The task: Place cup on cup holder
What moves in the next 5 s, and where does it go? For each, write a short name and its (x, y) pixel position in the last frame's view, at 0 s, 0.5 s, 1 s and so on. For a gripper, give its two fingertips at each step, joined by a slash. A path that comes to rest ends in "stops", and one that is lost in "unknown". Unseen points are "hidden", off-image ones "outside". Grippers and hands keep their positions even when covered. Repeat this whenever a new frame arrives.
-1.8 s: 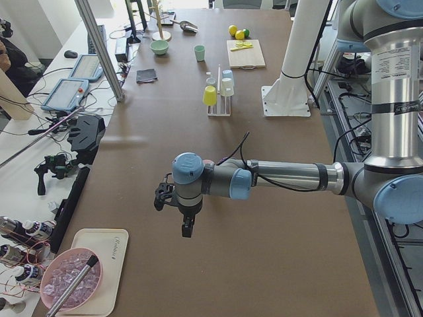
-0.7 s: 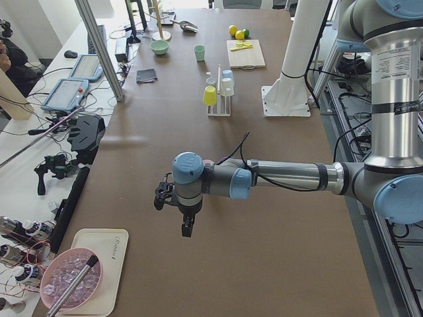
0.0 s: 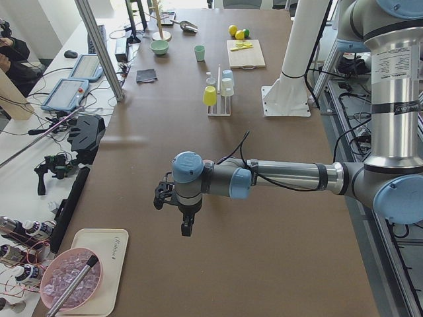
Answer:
robot's left gripper: (188, 232)/(193, 209) (188, 232)/(193, 209) (188, 232)/(193, 209) (188, 233)/(193, 209) (187, 231)/(192, 208) (178, 219)/(183, 197) (162, 192)/(168, 173) (160, 190)/(168, 171) (163, 185)/(170, 168) (161, 184)/(169, 167) (161, 174)/(168, 158)
robot's right gripper: (211, 10)/(212, 4) (205, 16)/(206, 10) (202, 29)/(200, 23) (198, 35)/(195, 28) (196, 43)/(190, 36) (192, 52)/(185, 45) (195, 57)/(187, 52) (201, 61)/(191, 56) (203, 61)/(193, 57) stops

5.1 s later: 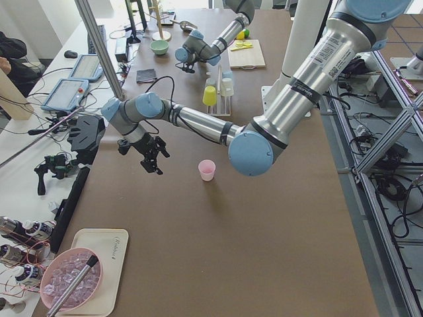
robot's left gripper: (162, 174)/(169, 158) (172, 171)/(177, 156) (177, 174)/(182, 160) (181, 175)/(185, 160) (187, 174)/(191, 159) (194, 178)/(198, 163) (198, 181)/(202, 166) (200, 182)/(203, 167) (203, 180)/(205, 165) stops
robot's right gripper: (206, 61)/(195, 58) (206, 60)/(195, 57) (206, 59)/(195, 56) (206, 58)/(195, 55) (207, 57)/(196, 54) (207, 55)/(198, 54) (207, 50)/(199, 49) (205, 40)/(197, 38) (203, 35)/(195, 33) (200, 38)/(192, 36) (202, 33)/(194, 31)

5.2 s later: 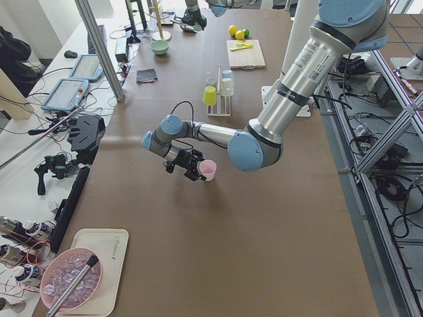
pink cup: (208, 170) (208, 170) (208, 170) (208, 169) (209, 158) (208, 148) (204, 145) (198, 142) (184, 139) (171, 136) (166, 122)
light green cup: (199, 25) (199, 21) (197, 24) (195, 26) (195, 20) (196, 15) (203, 30) (208, 44) (205, 52) (202, 60) (202, 66)
robot's left gripper: (206, 179)/(209, 165) (207, 181)/(210, 166) (208, 181)/(211, 166) (209, 180)/(212, 167) (212, 168)/(215, 157) (210, 160)/(213, 149) (210, 153)/(214, 142) (192, 157)/(199, 147) (174, 162)/(183, 154) (159, 157)/(169, 149) (150, 121)/(161, 115)
robot's right gripper: (204, 31)/(196, 29) (204, 28)/(196, 25) (202, 35)/(194, 32) (200, 35)/(191, 32) (199, 27)/(190, 25) (195, 19)/(188, 18) (198, 28)/(191, 28) (209, 48)/(201, 47) (202, 57)/(195, 54) (197, 64)/(190, 61) (200, 69)/(194, 66)

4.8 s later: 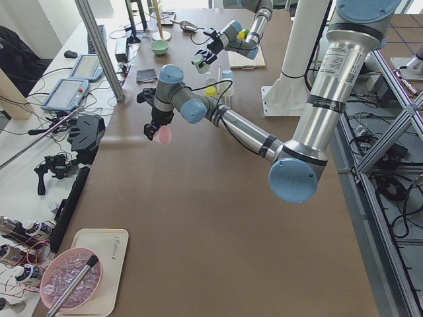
pink cup: (163, 135) (169, 105) (187, 93) (205, 83) (221, 74) (225, 74) (227, 74) (226, 75) (226, 77) (226, 80) (226, 87)
light green cup: (200, 64) (205, 68) (205, 68) (205, 68) (205, 69) (208, 74) stops
robot's left gripper: (150, 139)/(161, 132) (155, 104)/(166, 97) (169, 82)/(179, 75) (193, 74)/(202, 68) (213, 70)/(222, 64) (220, 75)/(229, 69) (220, 77)/(229, 71) (220, 77)/(228, 72) (220, 79)/(228, 74) (219, 82)/(228, 77) (219, 85)/(227, 80)
robot's right gripper: (198, 68)/(192, 64) (203, 71)/(196, 68) (204, 73)/(198, 69) (204, 72)/(197, 69) (203, 72)/(197, 68) (205, 71)/(196, 67) (206, 71)/(197, 67) (206, 71)/(197, 66) (207, 68)/(197, 64) (210, 59)/(200, 54) (208, 49)/(200, 44)

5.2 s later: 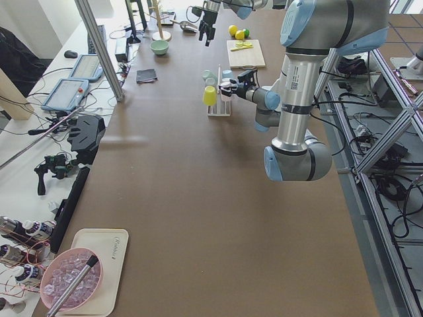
robot's left gripper: (219, 86)/(228, 81) (218, 87)/(229, 81) (207, 80)/(218, 74) (181, 79)/(194, 74) (151, 115)/(165, 110) (160, 160)/(172, 150) (174, 190)/(181, 174) (188, 215)/(189, 195) (193, 228)/(190, 206) (194, 236)/(189, 211) (196, 242)/(191, 218)
robot's right gripper: (206, 47)/(200, 42) (199, 40)/(197, 33) (203, 25)/(205, 18) (211, 13)/(214, 7) (217, 9)/(217, 3) stops

